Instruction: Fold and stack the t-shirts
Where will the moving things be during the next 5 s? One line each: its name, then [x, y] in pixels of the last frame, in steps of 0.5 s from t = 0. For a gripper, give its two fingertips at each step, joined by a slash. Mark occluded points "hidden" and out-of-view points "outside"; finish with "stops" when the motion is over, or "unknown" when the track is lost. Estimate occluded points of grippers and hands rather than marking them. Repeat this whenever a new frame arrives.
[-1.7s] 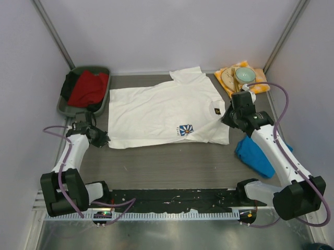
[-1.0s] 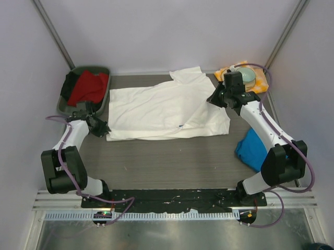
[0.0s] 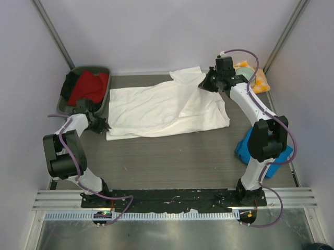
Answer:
white t-shirt: [168, 107] [168, 106] [168, 106] [168, 106] [168, 106] [168, 106] [167, 106] [166, 110] [165, 113] stops
robot's left gripper: [109, 129]/[109, 129] [109, 126]/[110, 126] [110, 126]/[110, 126] [106, 130]/[113, 114] [123, 131]/[134, 118] [124, 134]/[137, 123] [121, 134]/[134, 124] [117, 138]/[130, 128] [113, 154]/[127, 142] [112, 146]/[126, 133] [114, 138]/[128, 126]
robot's right gripper: [200, 86]/[200, 87] [198, 83]/[199, 83] [197, 87]/[197, 88] [190, 87]/[204, 93] [201, 98]/[216, 104] [199, 109]/[214, 115] [197, 111]/[212, 117] [199, 118]/[213, 124] [208, 139]/[224, 147] [201, 125]/[217, 132] [189, 119]/[196, 123]

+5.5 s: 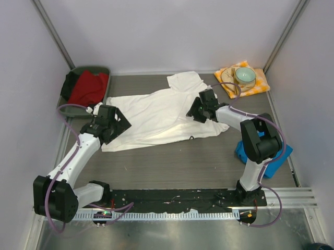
white t-shirt: [166, 115] [166, 115] [166, 115] [166, 115] [166, 115] [166, 115] [166, 115] [166, 115] [171, 115] [179, 117] [182, 119]
robot's left gripper: [114, 137]/[129, 126] [116, 136]/[130, 126] [116, 137]/[130, 126] [116, 137]/[130, 126] [116, 137]/[130, 126] [116, 137]/[130, 127] [116, 138]/[131, 128] [116, 139]/[131, 129] [116, 139]/[131, 129] [116, 139]/[131, 129] [117, 145]/[131, 134]
robot's right gripper: [187, 115]/[194, 119] [190, 114]/[198, 118] [190, 118]/[197, 121] [192, 120]/[193, 120] [183, 105]/[183, 105] [162, 104]/[173, 108] [175, 89]/[190, 93] [180, 112]/[195, 115] [188, 112]/[202, 116] [204, 118]/[219, 124] [208, 123]/[224, 130]

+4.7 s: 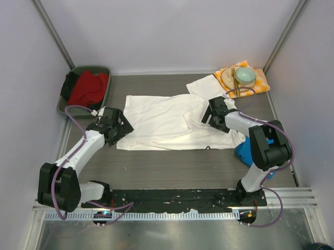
robot's left gripper: [116, 141]/[131, 131] [117, 145]/[132, 135] [116, 146]/[130, 135] [116, 146]/[129, 136] [119, 144]/[124, 140] [119, 142]/[120, 142] [123, 132]/[123, 132] [119, 131]/[120, 130] [116, 131]/[126, 117] [126, 140]/[138, 128] [129, 136]/[140, 124]
robot's right gripper: [207, 122]/[222, 129] [207, 122]/[223, 129] [206, 122]/[222, 129] [205, 123]/[221, 130] [204, 124]/[220, 131] [203, 125]/[219, 132] [203, 128]/[218, 134] [202, 129]/[218, 134] [200, 130]/[216, 135] [189, 126]/[204, 131] [195, 131]/[211, 136]

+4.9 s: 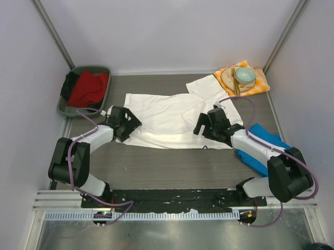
white t-shirt: [181, 118] [181, 118] [181, 118] [181, 118] [181, 118] [179, 125] [176, 132] [176, 135] stops
robot's left gripper: [129, 136]/[140, 124] [121, 146]/[134, 134] [118, 150]/[131, 138] [123, 137]/[135, 126] [124, 140]/[136, 129] [122, 149]/[134, 138] [117, 164]/[129, 151] [119, 151]/[131, 138] [119, 144]/[132, 132] stops
robot's right gripper: [195, 131]/[210, 136] [200, 137]/[216, 142] [201, 140]/[217, 146] [202, 140]/[218, 146] [202, 140]/[218, 146] [201, 143]/[217, 149] [200, 159]/[216, 166] [179, 144]/[196, 146] [154, 156]/[172, 152] [157, 162]/[174, 157] [159, 161]/[177, 156]

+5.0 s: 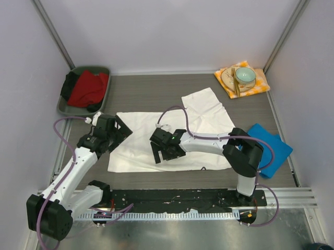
robot's left gripper: [117, 144]/[131, 131] [117, 144]/[131, 131] [117, 144]/[131, 132] [123, 129]/[137, 119] [127, 115]/[140, 105] [114, 116]/[127, 105] [115, 119]/[125, 111] [115, 117]/[122, 112] [117, 114]/[118, 113] stops
robot's right gripper: [160, 161]/[177, 156] [160, 152]/[176, 148] [158, 142]/[175, 138] [196, 94]/[213, 98] [206, 91]/[221, 96] [206, 85]/[220, 91] [205, 85]/[219, 91] [204, 85]/[218, 90] [204, 85]/[218, 90] [203, 84]/[216, 89] [204, 84]/[214, 89]

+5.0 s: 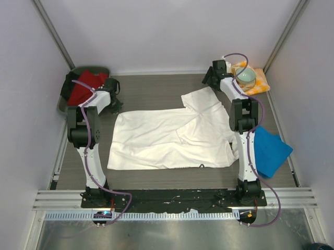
white t-shirt: [175, 135] [175, 135] [175, 135] [175, 135] [175, 135] [175, 135] [175, 135] [175, 135] [175, 136] [174, 141] [173, 147]
robot's left gripper: [118, 113]/[118, 113] [118, 113]/[118, 113] [118, 113]/[119, 113] [118, 113]/[119, 113] [118, 113]/[119, 113] [118, 113]/[119, 113] [118, 113]/[119, 113] [118, 113]/[118, 113] [116, 114]/[116, 114] [110, 124]/[110, 124] [108, 134]/[108, 134]
robot's right gripper: [204, 84]/[214, 89] [206, 86]/[212, 89] [205, 88]/[210, 90] [206, 89]/[208, 90] [206, 90]/[207, 91] [203, 91]/[212, 93] [208, 92]/[210, 93] [210, 94]/[211, 94] [218, 94]/[218, 94] [225, 104]/[225, 104] [235, 122]/[235, 122]

